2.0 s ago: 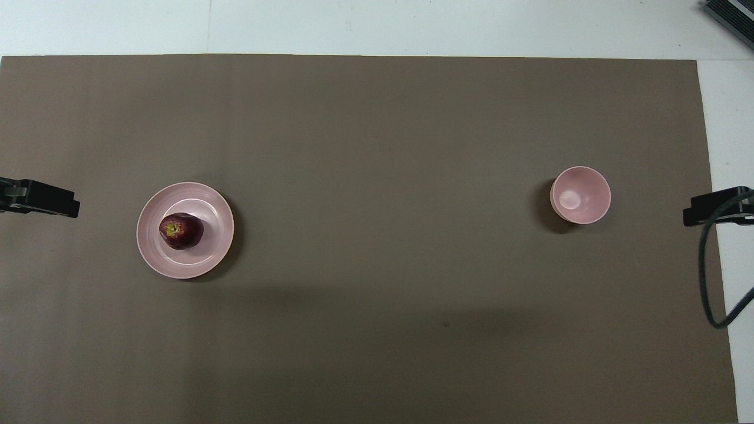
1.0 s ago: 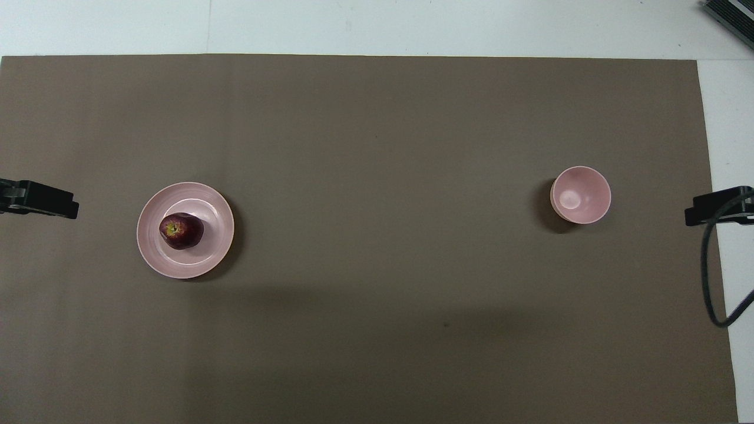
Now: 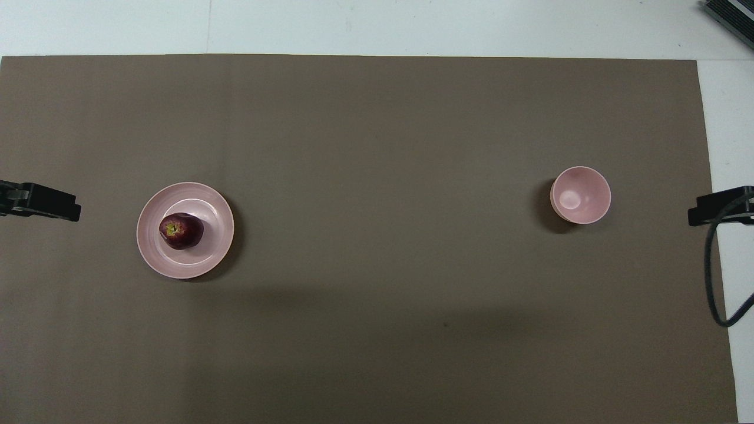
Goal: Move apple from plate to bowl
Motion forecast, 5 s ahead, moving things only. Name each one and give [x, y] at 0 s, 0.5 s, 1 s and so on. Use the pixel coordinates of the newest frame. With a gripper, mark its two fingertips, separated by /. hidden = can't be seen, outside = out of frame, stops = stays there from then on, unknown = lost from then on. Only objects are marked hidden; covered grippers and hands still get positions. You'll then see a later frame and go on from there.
dark red apple: [180, 231] [180, 231] [180, 231] [180, 231] [181, 231] [183, 231] [183, 231] [186, 232] [195, 227] [221, 224] [266, 224]
robot's left gripper: [72, 213]/[4, 208] [114, 218]/[55, 213] [145, 230]/[93, 226] [189, 230]/[144, 226] [206, 230]/[164, 227] [203, 229]/[167, 229] [203, 229]/[168, 229] [203, 233]/[168, 232] [214, 225]/[177, 224] [244, 222]/[205, 225] [286, 219]/[249, 228]
robot's right gripper: outside/[696, 218] outside/[695, 218] outside/[695, 218] outside/[695, 218] outside/[696, 218] outside/[696, 218] outside/[695, 218] [739, 217]/[667, 216] [690, 205]/[629, 204] [622, 209]/[574, 205] [547, 205]/[519, 194]

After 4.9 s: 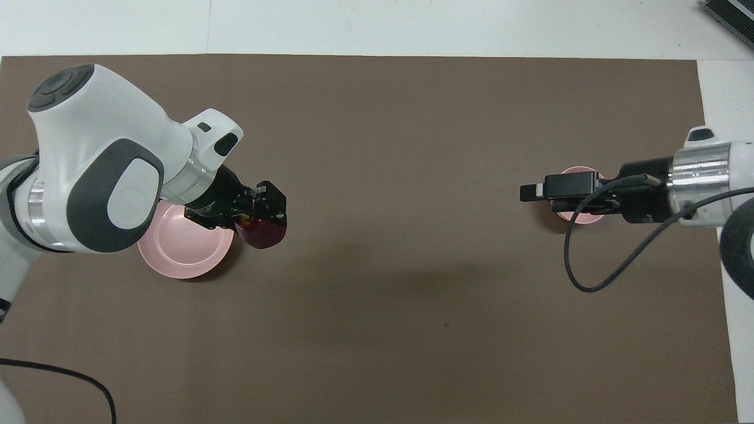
dark red apple: [260, 225] [313, 218] [366, 211] [399, 211] [442, 236] [464, 246] [471, 254] [470, 256] [471, 257] [502, 256] [562, 237]
robot's left gripper: [282, 220]/[244, 228] [329, 205]/[296, 224] [387, 194]/[358, 222] [415, 188]/[393, 228] [460, 212]/[440, 257] [480, 221]/[463, 268] [487, 227]/[469, 275] [486, 230]/[468, 277] [479, 220]/[457, 278] [412, 204]/[384, 251] [339, 198]/[301, 228]
robot's right gripper: [553, 205]/[523, 194] [506, 213]/[492, 199] [467, 226]/[461, 207] [464, 234]/[457, 218] [465, 230]/[458, 224] [464, 240]/[457, 234] [464, 249]/[457, 241] [461, 252]/[455, 242] [462, 255]/[455, 244] [497, 255]/[482, 247] [565, 236]/[536, 237]

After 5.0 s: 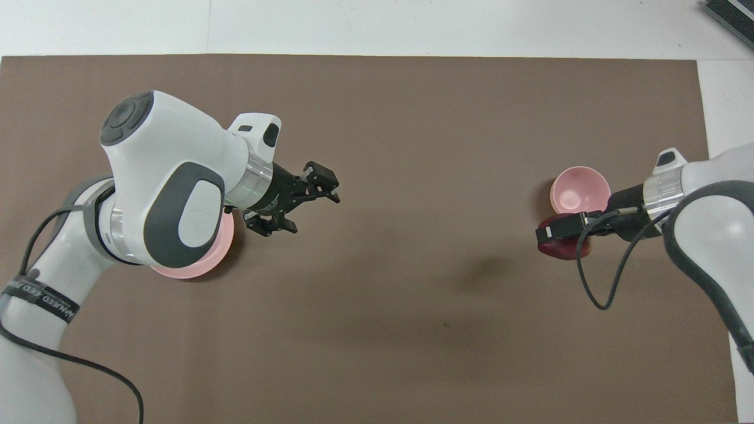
dark red apple: [564, 237] [602, 200] [609, 186] [595, 188] [585, 194] [581, 197] stops
robot's left gripper: [337, 198]/[299, 227] [256, 205]/[209, 209] [186, 217]/[132, 208] [118, 210]/[55, 206] [97, 213]/[33, 212] [54, 224]/outside [48, 222]/outside [45, 200]/outside [51, 200]/outside [44, 200]/outside [54, 200]/outside
robot's right gripper: [567, 236]/[538, 236] [619, 197]/[580, 207] [631, 177]/[593, 194] [613, 178]/[576, 194] [606, 184]/[569, 199] [605, 189]/[569, 204] [604, 189]/[569, 204] [606, 187]/[566, 203] [612, 174]/[568, 188] [652, 178]/[600, 190] [723, 205]/[661, 216]

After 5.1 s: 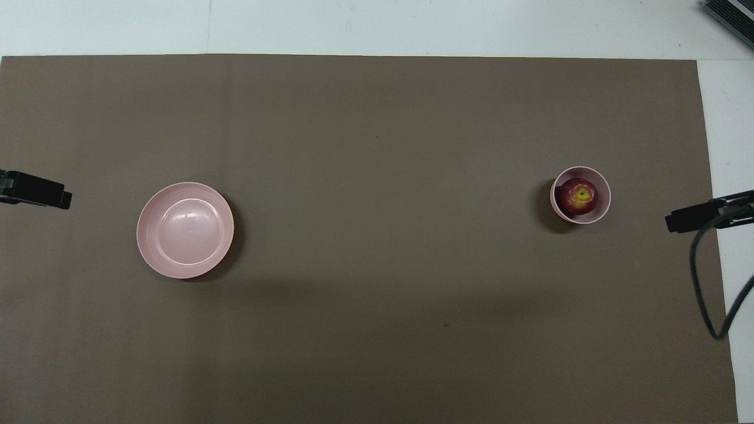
robot's right gripper: [738, 213]/[674, 224] outside/[693, 233] outside/[704, 237] outside/[703, 235] stops

